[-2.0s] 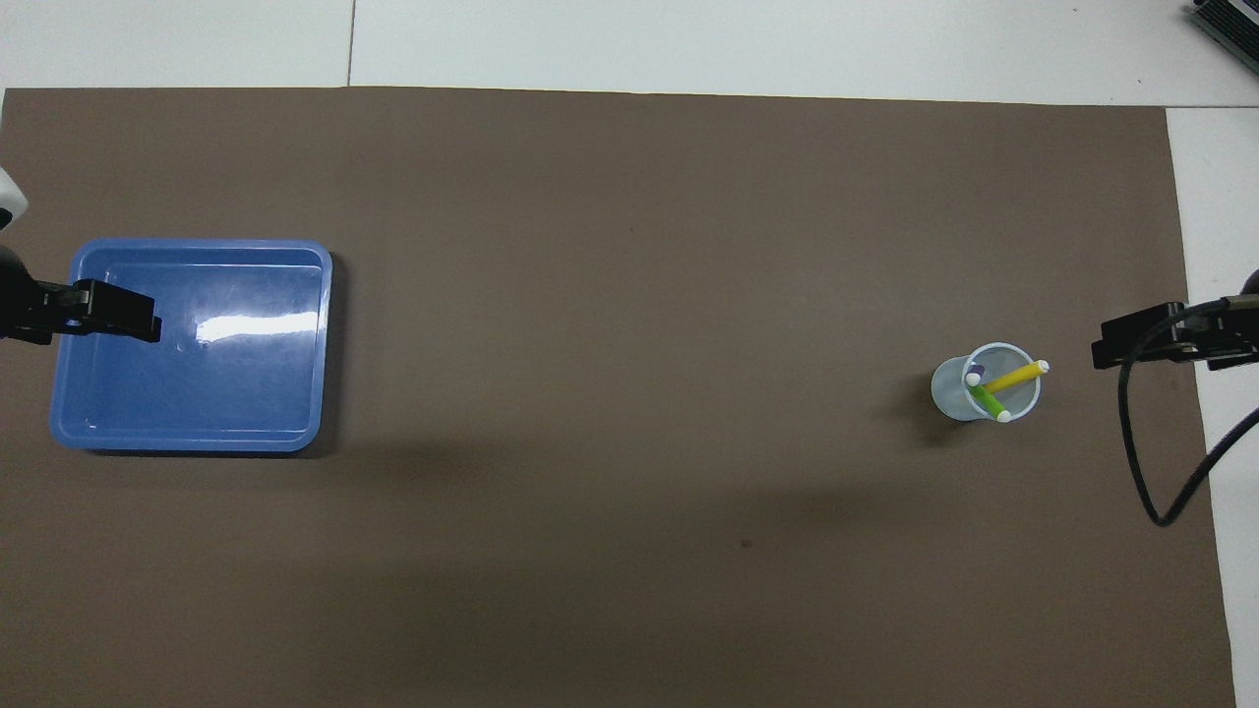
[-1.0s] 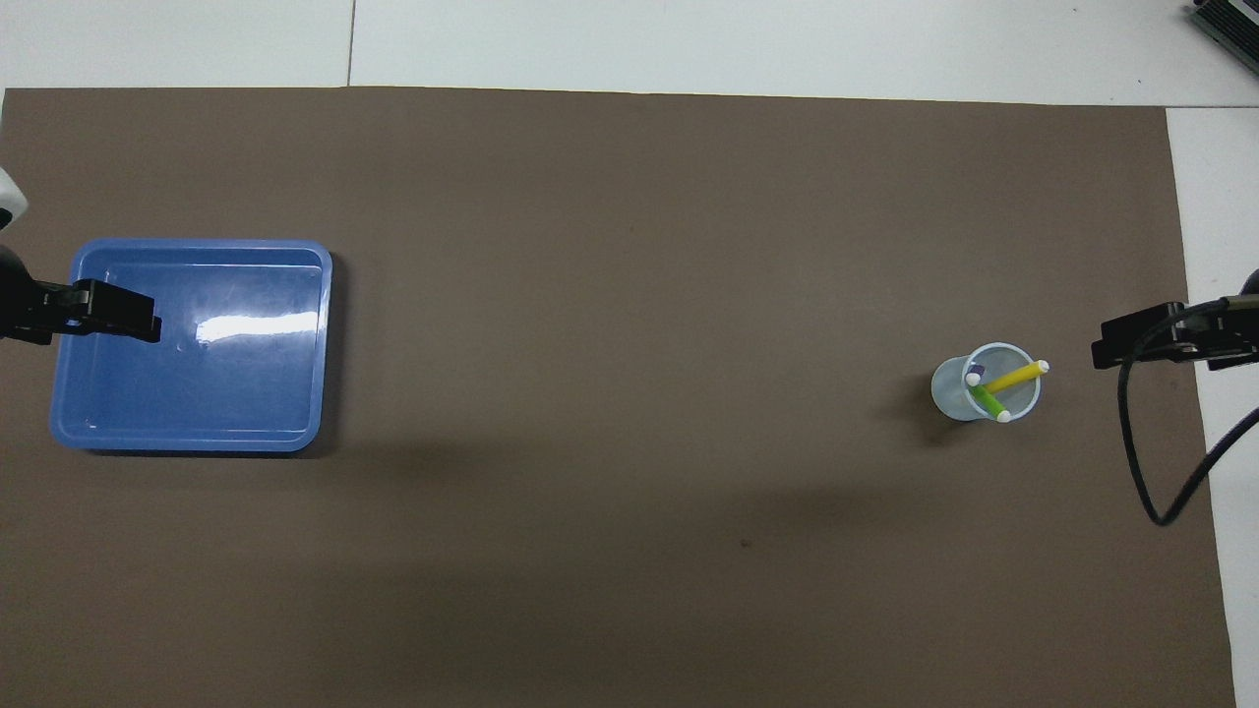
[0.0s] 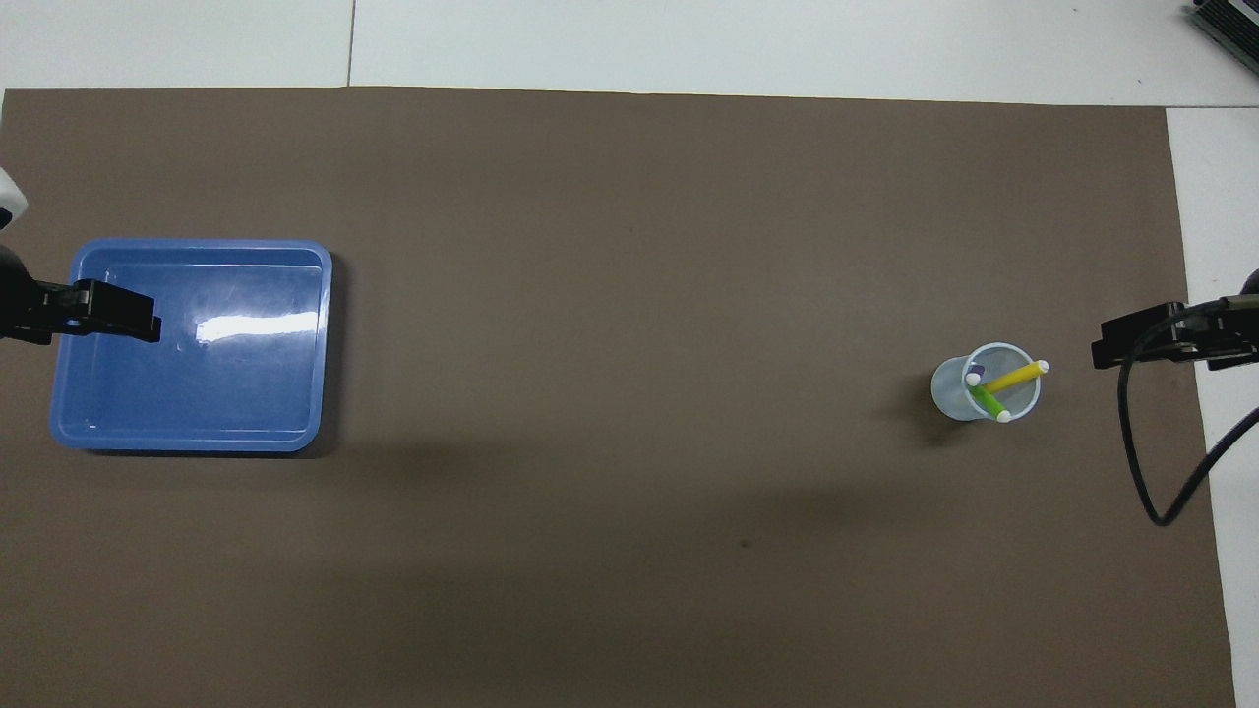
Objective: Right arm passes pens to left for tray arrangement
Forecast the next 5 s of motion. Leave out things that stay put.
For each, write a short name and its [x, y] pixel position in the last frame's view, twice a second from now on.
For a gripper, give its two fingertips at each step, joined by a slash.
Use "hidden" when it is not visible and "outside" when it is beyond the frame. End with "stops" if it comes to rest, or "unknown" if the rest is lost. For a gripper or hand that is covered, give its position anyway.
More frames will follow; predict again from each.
robot's right gripper: [1211, 357]/[1103, 356] [1211, 357]/[1103, 356] [1211, 357]/[1104, 355] [1209, 356]/[1101, 356] [1197, 351]/[1092, 349] [1166, 351]/[1068, 350] [1162, 360]/[1067, 359] [1158, 363]/[1065, 361] [1182, 365]/[1088, 370] [1214, 367]/[1120, 374] [1202, 372]/[1110, 379]

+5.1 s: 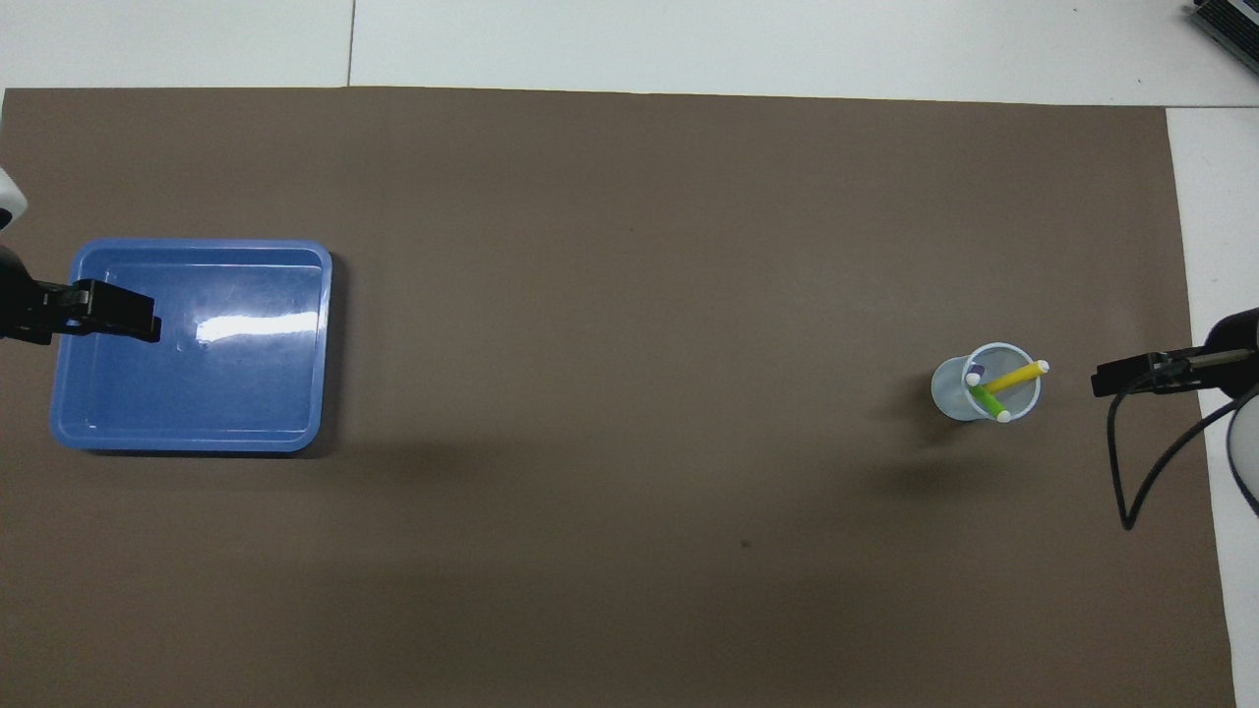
yellow pen: [1003, 384] [1003, 384] [1003, 384] [1003, 384] [1003, 384] [1003, 384] [1001, 386] [1001, 389] [1003, 389] [1011, 391] [1034, 397]
robot's left gripper: [148, 328]/[45, 331] [148, 328]/[45, 331] [148, 328]/[45, 331] [148, 328]/[45, 331] [148, 328]/[45, 331] [151, 330]/[47, 333] [210, 318]/[108, 346] [281, 310]/[185, 365] [352, 321]/[272, 403] [339, 352]/[266, 434] [377, 361]/[316, 444]
robot's right gripper: [1195, 377]/[1104, 384] [1157, 377]/[1071, 385] [1129, 364]/[1047, 372] [1095, 356]/[1017, 365] [1070, 351]/[1002, 360] [1064, 360]/[1000, 368] [1051, 364]/[1005, 370] [1040, 364]/[1018, 367] [1039, 361]/[1022, 363] [1043, 373]/[1028, 375] [1071, 382]/[1055, 384]

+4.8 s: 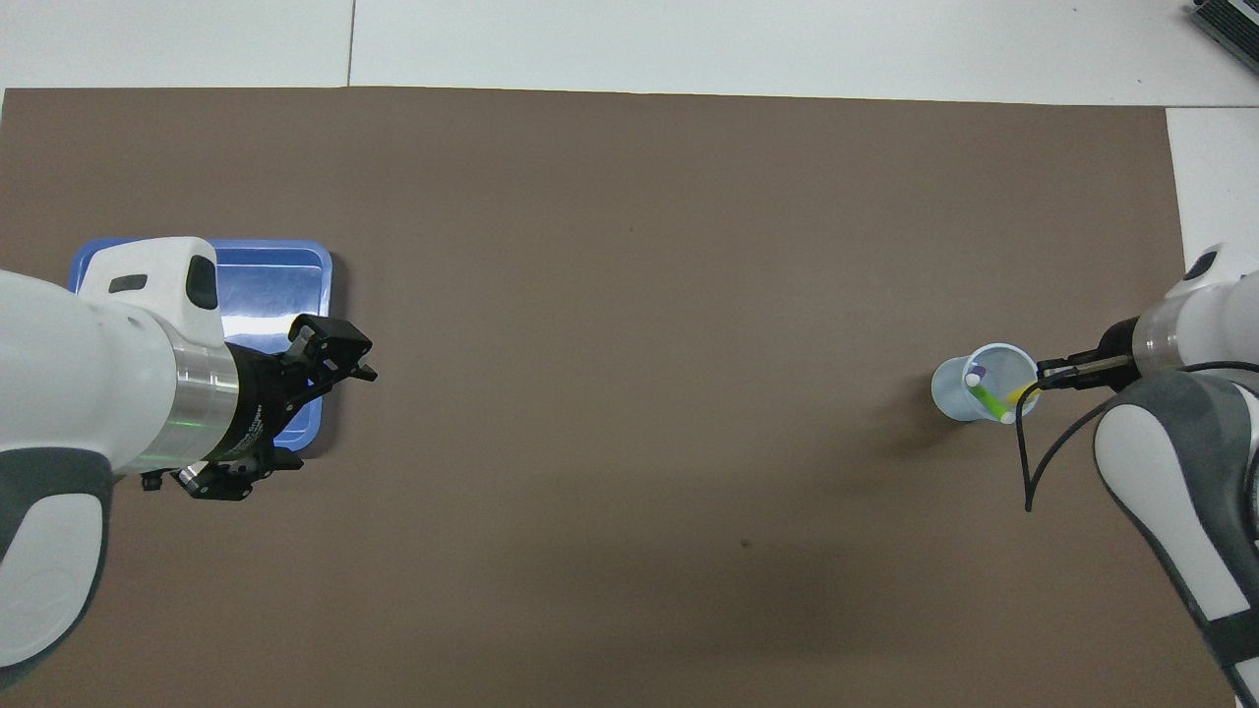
yellow pen: [1025, 393] [1050, 402] [1056, 411] [1014, 414] [934, 419] [853, 435] [778, 463] [748, 477] [749, 475] [757, 464] [761, 458]
robot's left gripper: [361, 371]/[293, 453] [387, 333]/[350, 425] [395, 309]/[383, 405] [440, 308]/[448, 404] [473, 323]/[492, 418] [571, 359]/[595, 456] [643, 336]/[676, 429] [680, 375]/[717, 469] [641, 319]/[685, 416] [704, 407]/[749, 509] [719, 424]/[758, 519]
robot's right gripper: [1060, 377]/[1044, 379] [1093, 389]/[1075, 391] [1124, 404]/[1105, 406] [1063, 409]/[1047, 410] [992, 407]/[979, 408] [892, 430]/[880, 432] [817, 456]/[807, 458] [804, 462]/[795, 464] [801, 459]/[792, 460] [811, 443]/[803, 442] [813, 442]/[804, 441]

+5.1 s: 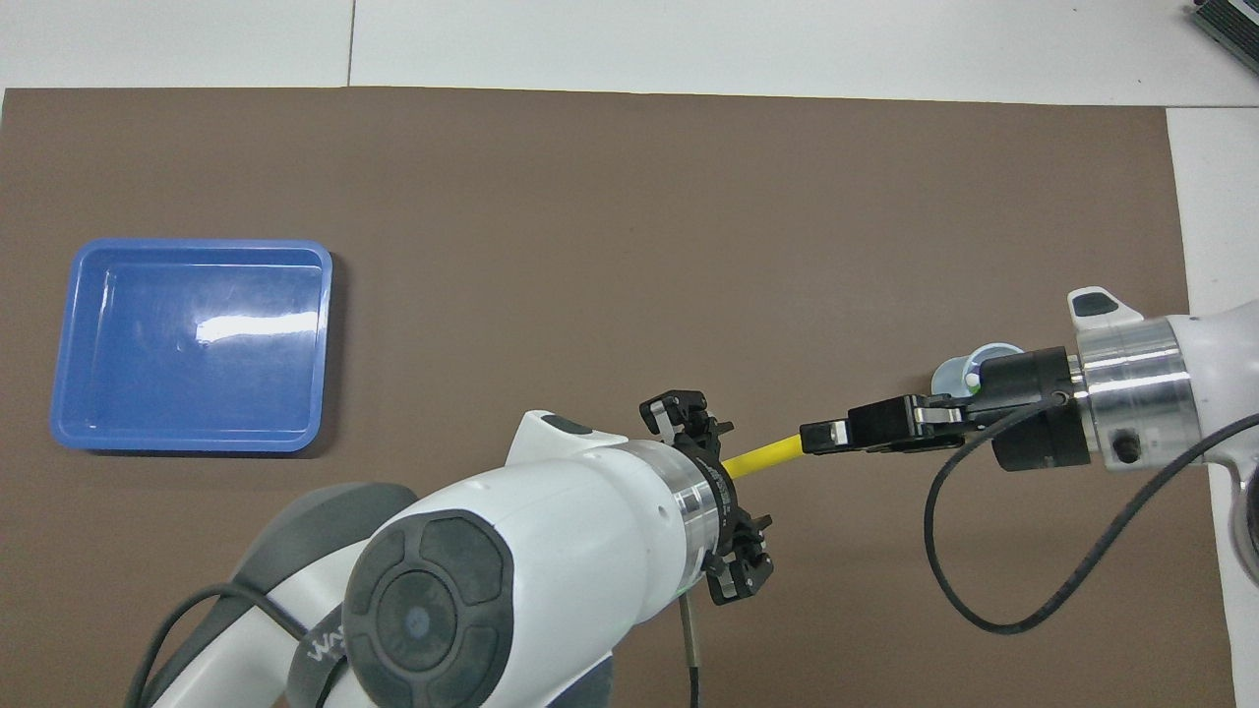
yellow pen: [761, 458] [761, 458] [761, 458] [760, 458] [759, 458] [759, 458] [764, 466] [737, 459] [552, 401] [337, 370] [212, 369]
robot's left gripper: [722, 429]/[759, 516] [726, 417]/[760, 491] [728, 424]/[751, 474] [737, 440]/[749, 468] [742, 447]/[749, 466] [742, 447]/[749, 466] [748, 454]/[755, 473] [734, 452]/[738, 471] [527, 367]/[526, 384] [325, 354]/[316, 368] [203, 362]/[189, 370]
robot's right gripper: [812, 442]/[804, 441] [811, 443]/[803, 442] [811, 443]/[803, 442] [810, 444]/[801, 443] [809, 444]/[801, 443] [810, 446]/[801, 445] [817, 444]/[797, 441] [843, 442]/[803, 440] [901, 425]/[845, 440] [975, 396]/[901, 422] [1007, 378]/[927, 408]

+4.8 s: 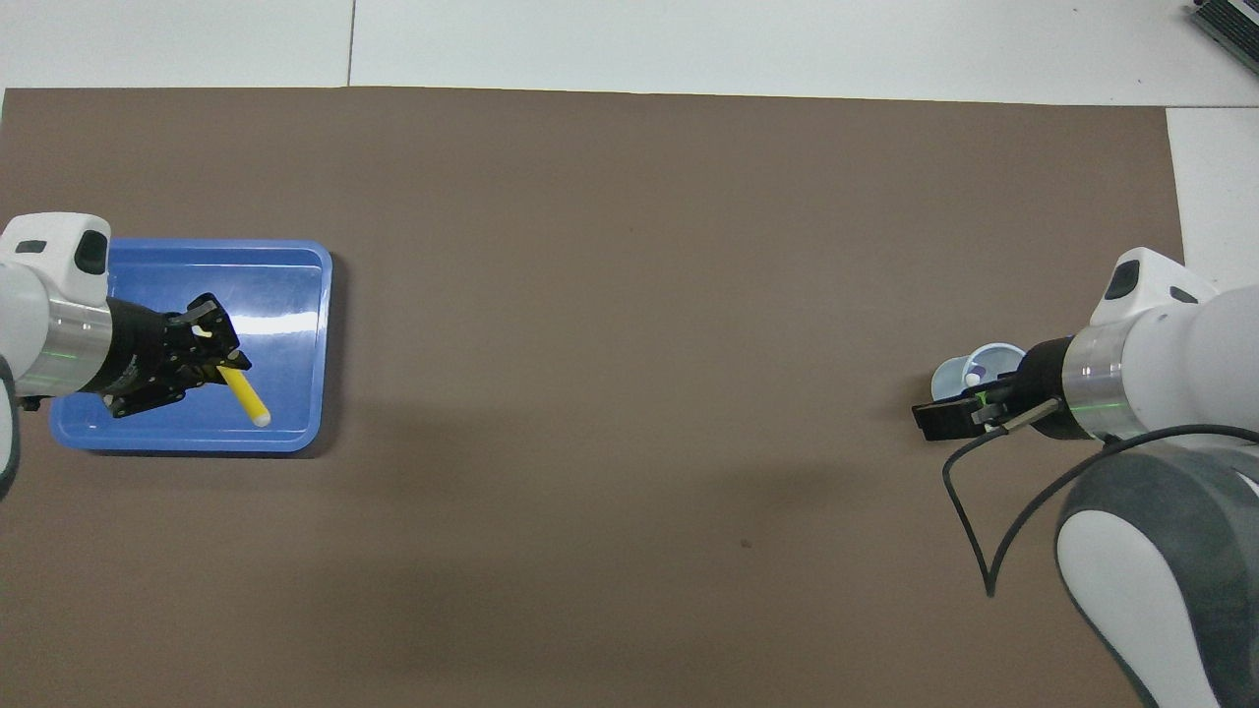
yellow pen: [234, 378] [174, 354] [129, 334] [117, 333] [124, 338] [133, 341] [136, 342] [136, 342] [136, 342] [136, 342] hidden
robot's left gripper: [237, 359]/[225, 371] [187, 345]/[172, 349] [132, 326]/[117, 326] [123, 326]/[110, 327] [135, 332]/[121, 332] [146, 334]/[111, 334] [141, 328]/[110, 327] [168, 306]/[126, 314] [241, 306]/[202, 333] [351, 312]/[309, 374] [394, 347]/[353, 421]
robot's right gripper: [1002, 385]/[923, 414] [1011, 376]/[933, 405] [1030, 360]/[953, 387] [1017, 349]/[945, 375] [1005, 357]/[946, 377] [999, 371]/[945, 388] [990, 371]/[952, 383] [984, 368]/[960, 376] [987, 364]/[971, 369] [994, 368]/[978, 373] [1018, 373]/[1002, 378]

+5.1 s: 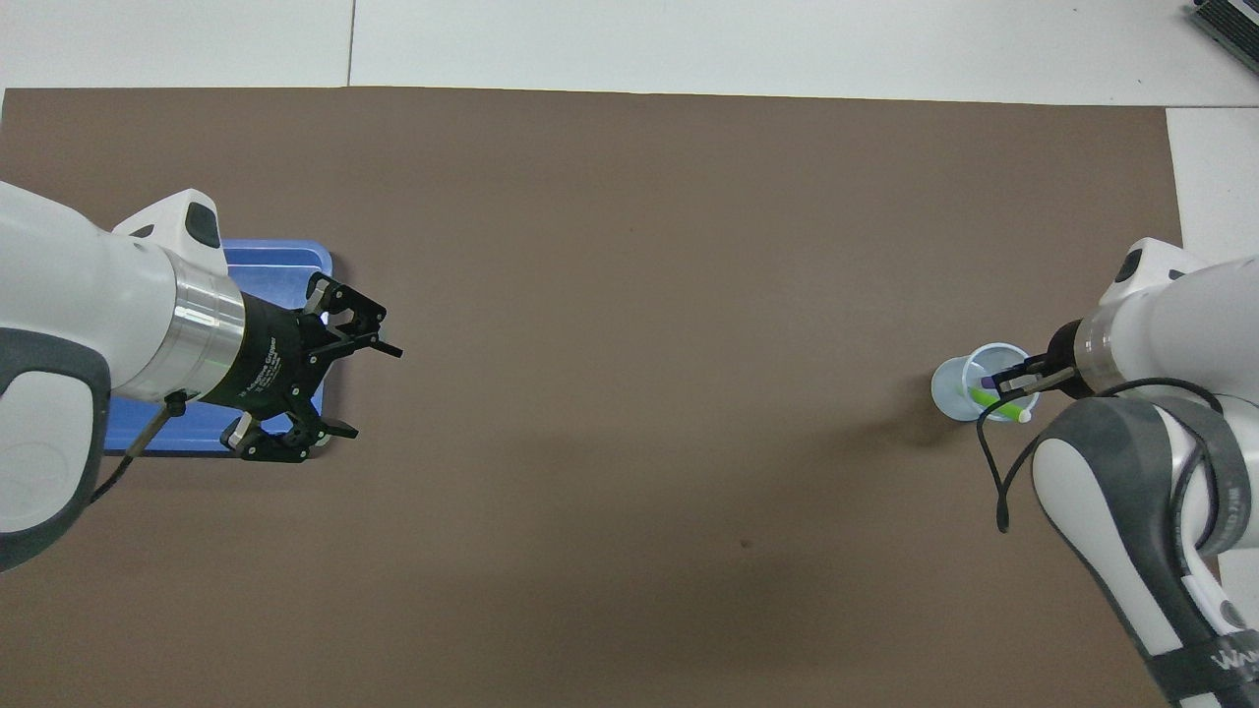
purple pen: [993, 382] [1017, 387] [1011, 408] [955, 425] [892, 427] [835, 434] [793, 454] [765, 466] stops
robot's left gripper: [390, 350]/[350, 424] [387, 357]/[347, 431] [387, 353]/[339, 443] [390, 355]/[342, 445] [388, 344]/[356, 440] [424, 333]/[428, 432] [546, 392]/[576, 493] [646, 382]/[694, 487] [725, 416]/[766, 517] [738, 431]/[767, 507] [755, 463]/[762, 483]
robot's right gripper: [1024, 372]/[1008, 378] [1051, 376]/[1035, 382] [1055, 396]/[1039, 402] [1007, 414]/[994, 418] [948, 415]/[938, 419] [892, 423]/[885, 426] [850, 441]/[844, 444] [824, 454]/[818, 458] stops

